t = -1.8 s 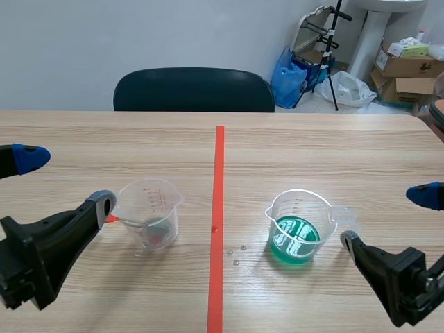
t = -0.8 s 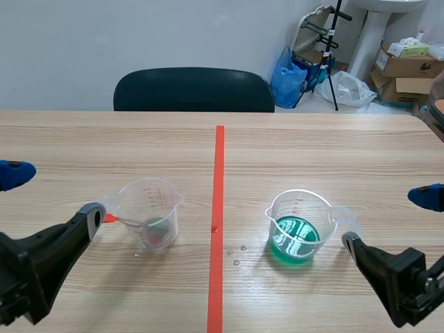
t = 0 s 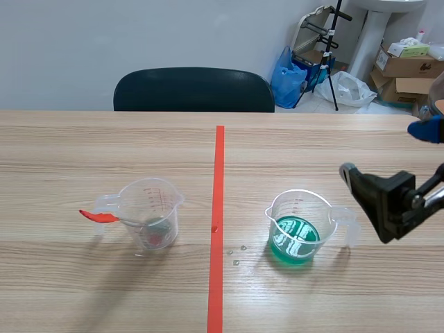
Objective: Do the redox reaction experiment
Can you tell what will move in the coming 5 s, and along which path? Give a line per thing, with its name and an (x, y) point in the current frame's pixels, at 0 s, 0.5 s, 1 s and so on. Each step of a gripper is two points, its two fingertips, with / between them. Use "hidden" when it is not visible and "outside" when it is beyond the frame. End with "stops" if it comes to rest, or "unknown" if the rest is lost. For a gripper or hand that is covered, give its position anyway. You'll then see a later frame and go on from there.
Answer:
metal strip with red tab: (129, 222) (129, 222) (129, 222) (129, 222) (129, 222) (129, 222) (133, 218) (138, 212) (139, 210) (138, 207) (137, 199)
robot's right gripper: (351, 159)/(417, 121) (285, 160)/(335, 107) (188, 206)/(237, 138) (148, 234)/(194, 167) (112, 250)/(158, 181) (103, 233)/(149, 168) (106, 218)/(143, 169) (122, 191)/(127, 184) (128, 191)/(129, 189) (126, 176)/(128, 174) (139, 166)/(140, 165)

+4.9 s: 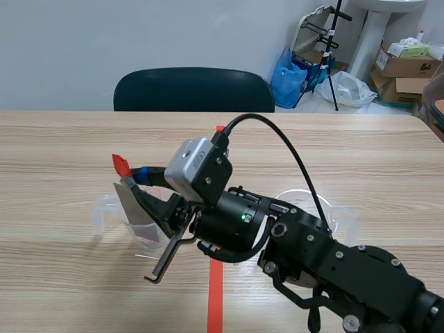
metal strip with red tab: (137, 203) (141, 180) (137, 153) (119, 123) stops
robot's right gripper: (133, 171)/(135, 170) (138, 139)/(140, 138) (130, 109)/(131, 108) (107, 65)/(109, 64) (110, 69)/(111, 68) stops

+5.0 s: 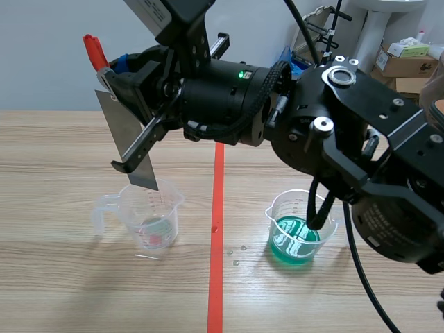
metal strip with red tab: (123, 123) (123, 123) (160, 120) (206, 117) (254, 119) (306, 130) (326, 144) (325, 148) stops
robot's right gripper: (110, 70)/(111, 68) (110, 70)/(111, 68) (120, 65)/(122, 64) (194, 54)/(196, 53) (283, 69)/(284, 67) (346, 79)/(348, 77) (346, 96)/(348, 94) (345, 101)/(347, 100) stops

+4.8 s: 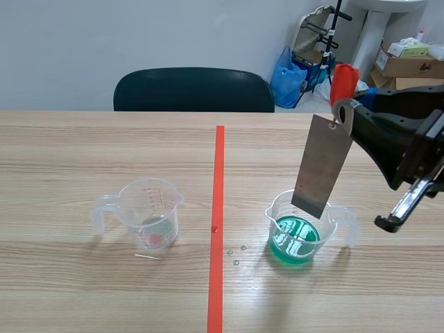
robot's left gripper: outside outside outside outside outside outside outside (18, 163)/(18, 163) (164, 161)/(164, 161) (246, 164)/(246, 164) (272, 166)/(272, 166)

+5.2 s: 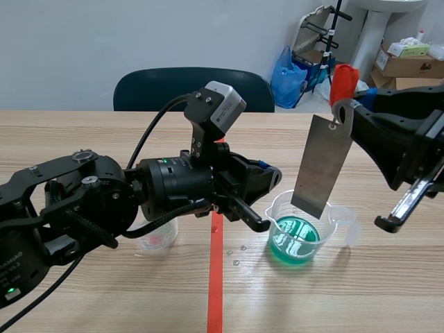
robot's left gripper: (271, 168)/(271, 168) (271, 168)/(271, 168) (232, 178)/(232, 178) (58, 173)/(58, 173) outside outside outside stops

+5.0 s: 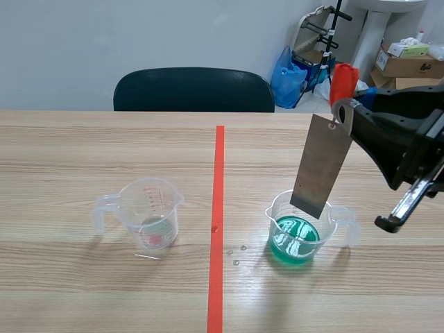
metal strip with red tab: (325, 148) (325, 148) (325, 148) (325, 148) (324, 153) (321, 174) (318, 196) (315, 199) stops
robot's right gripper: (345, 101)/(346, 100) (345, 101)/(346, 100) (345, 101)/(346, 100) (345, 101)/(346, 100) (344, 105)/(345, 103) (334, 134)/(335, 133) (335, 159)/(336, 158) (332, 163)/(333, 163) stops

